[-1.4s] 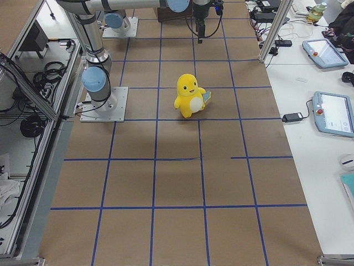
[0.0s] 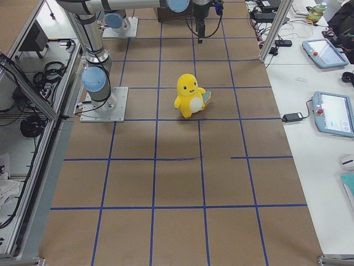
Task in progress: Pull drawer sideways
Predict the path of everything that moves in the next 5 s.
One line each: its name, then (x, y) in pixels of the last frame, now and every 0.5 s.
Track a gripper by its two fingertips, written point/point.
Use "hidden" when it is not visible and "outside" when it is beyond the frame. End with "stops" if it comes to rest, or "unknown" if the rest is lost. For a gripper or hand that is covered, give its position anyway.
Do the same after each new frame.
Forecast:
robot's left gripper: outside outside outside outside outside/(196, 1) outside/(194, 5) outside/(193, 6) outside/(191, 4) outside/(189, 5) stops

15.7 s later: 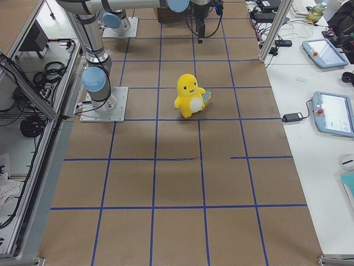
robot's left gripper: outside/(184, 0) outside/(184, 0) outside/(184, 1) (185, 0)/(185, 3) (185, 1)/(186, 3) (186, 2)/(186, 5) (187, 4)/(187, 6) (188, 5)/(188, 7) (188, 7)/(188, 9) (188, 7)/(189, 9) (189, 4)/(190, 10)

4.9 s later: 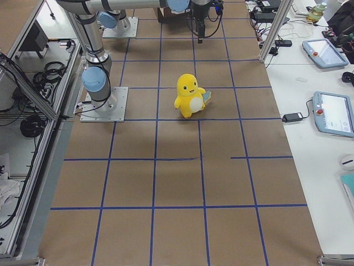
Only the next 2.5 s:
robot's left gripper: (189, 6)/(189, 9) outside/(193, 11) outside/(194, 5) outside outside outside

